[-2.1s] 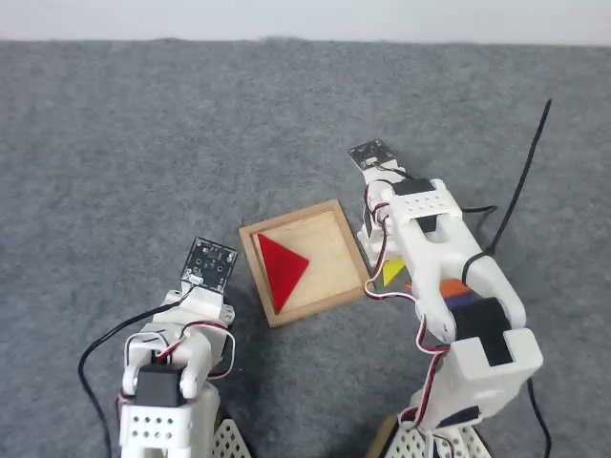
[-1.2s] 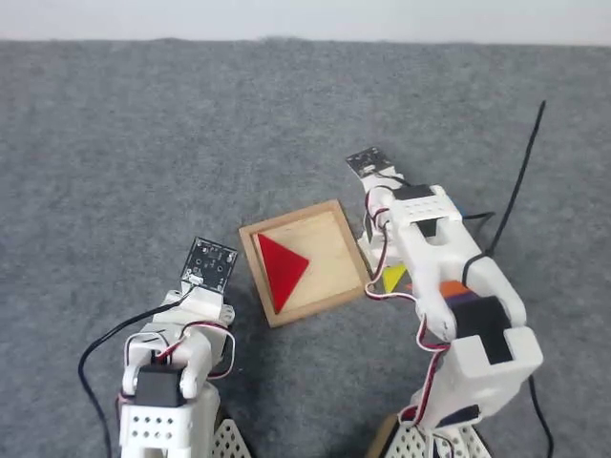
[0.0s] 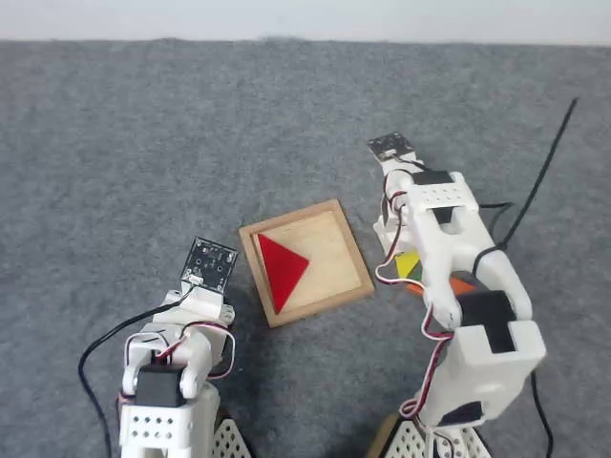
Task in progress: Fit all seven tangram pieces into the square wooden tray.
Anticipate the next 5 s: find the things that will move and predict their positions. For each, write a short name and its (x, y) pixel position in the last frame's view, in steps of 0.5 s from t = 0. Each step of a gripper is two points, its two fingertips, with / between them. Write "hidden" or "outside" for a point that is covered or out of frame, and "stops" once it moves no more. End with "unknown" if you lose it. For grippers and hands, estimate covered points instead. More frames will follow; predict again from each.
right gripper: (394, 240)/(433, 223) (390, 247)/(429, 228) (385, 253)/(425, 234) (383, 256)/(423, 236) (384, 256)/(423, 236) (385, 253)/(425, 235) (385, 253)/(424, 234) (384, 250)/(423, 231) (386, 240)/(423, 221) (387, 240)/(423, 221) (393, 242)/(429, 226)

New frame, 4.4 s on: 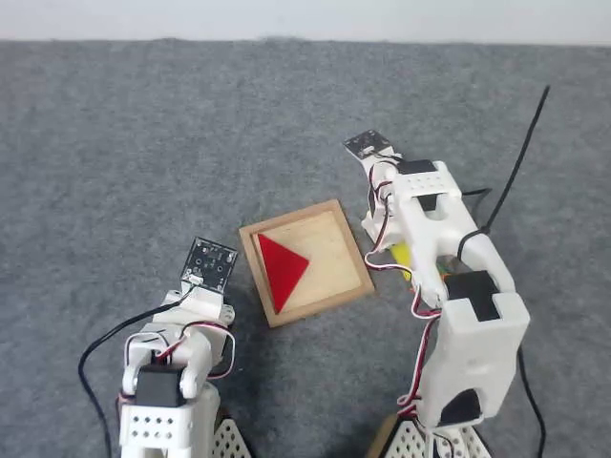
yellow large triangle: (401, 243) (405, 246) (409, 249) (406, 251) (402, 252) (393, 241) (345, 236) (317, 263) (342, 232) stops
right gripper: (386, 239)/(422, 220) (392, 241)/(428, 225) (399, 243)/(433, 230) (392, 246)/(426, 234) (388, 249)/(416, 239) (386, 240)/(399, 236) (339, 242)/(350, 235) (313, 269)/(319, 258) (336, 236)/(348, 231) (335, 234)/(348, 231) (332, 232)/(346, 231)

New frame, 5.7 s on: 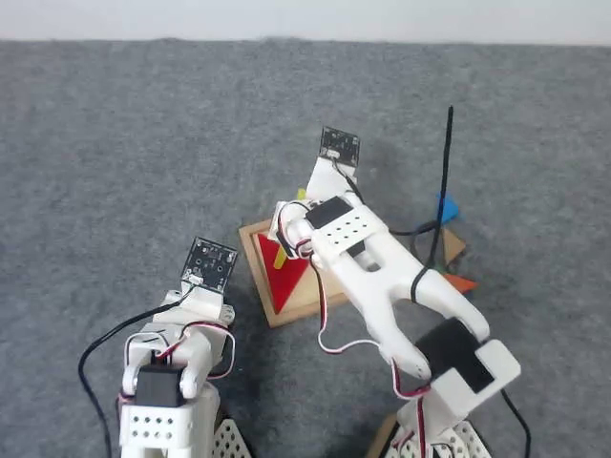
yellow large triangle: (296, 231) (296, 235) (317, 238) (325, 236) (319, 235) (306, 240) (307, 241) (317, 239) stops
right gripper: (289, 232)/(303, 236) (288, 235)/(304, 238) (308, 237)/(325, 240) (318, 235)/(332, 238) (312, 235)/(325, 238) (298, 239)/(313, 241) (298, 240)/(320, 243) (306, 239)/(340, 243) (306, 246)/(339, 239) (312, 252)/(336, 238) (328, 270)/(343, 258)

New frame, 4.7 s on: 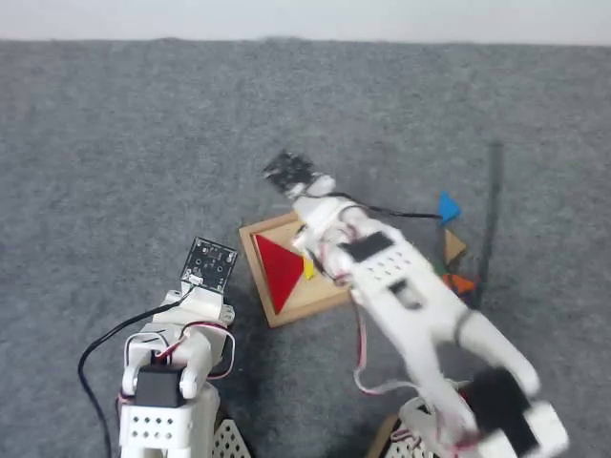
yellow large triangle: (317, 239) (317, 239) (317, 239) (309, 236) (301, 228) (299, 227) (302, 231) (310, 237) (309, 238) (302, 236) (299, 236)
right gripper: (314, 254)/(335, 238) (337, 281)/(347, 271) (330, 276)/(337, 269) (312, 268)/(319, 261) (294, 260)/(301, 253) (293, 233)/(300, 227) (297, 216)/(303, 210) (317, 216)/(325, 211) (325, 227)/(332, 222) (323, 244)/(331, 239) (322, 246)/(329, 241)

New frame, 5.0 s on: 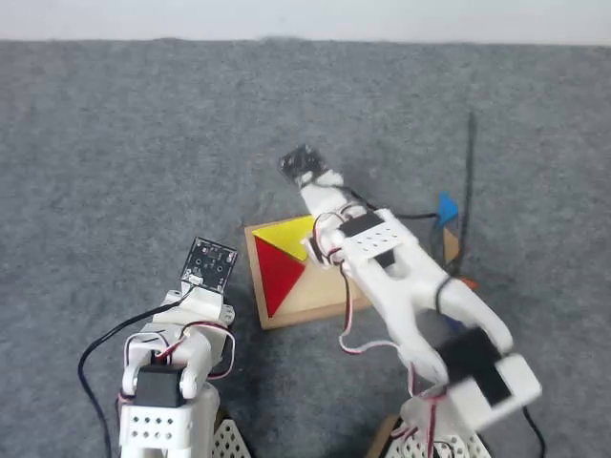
yellow large triangle: (299, 236) (299, 236) (302, 241) (302, 241) (302, 241) (302, 241) (302, 241) (334, 238) (321, 240) stops
red large triangle: (277, 272) (277, 272) (277, 272) (277, 272) (277, 272) (277, 272) (277, 272) (314, 272) (301, 274) stops
square wooden tray: (306, 267) (306, 267) (306, 267) (306, 267) (306, 267) (306, 267) (306, 267) (341, 264) (329, 266) stops
right gripper: (322, 246)/(329, 241) (305, 223)/(313, 219) (327, 221)/(334, 217) (337, 238)/(344, 233) (347, 255)/(355, 250) (351, 271)/(358, 266) (349, 280)/(357, 275) (392, 267)/(401, 264) (376, 270)/(385, 266) (405, 283)/(414, 280) (436, 286)/(445, 284)

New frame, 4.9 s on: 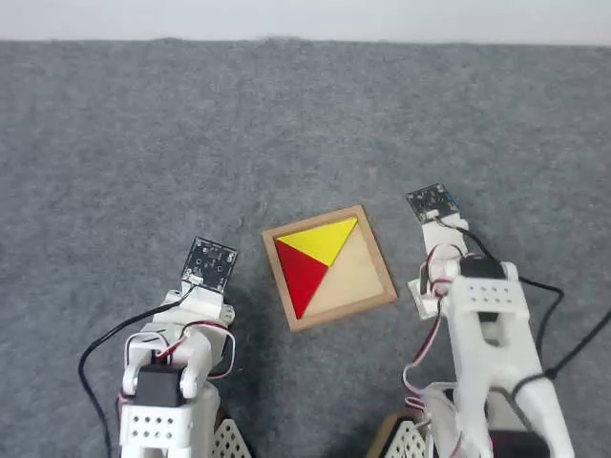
orange parallelogram: hidden hidden (495, 253) (496, 253) (494, 251) (489, 246) (441, 243) (365, 242) (346, 247) (348, 253) (350, 255)
right gripper: (429, 294)/(437, 291) (463, 257)/(476, 255) (508, 260)/(530, 263) (494, 241)/(522, 258) (480, 235)/(509, 253) (477, 238)/(497, 248) (433, 241)/(447, 245) (358, 245)/(370, 242) (340, 248)/(352, 246) (340, 249)/(353, 248) (343, 239)/(363, 238)

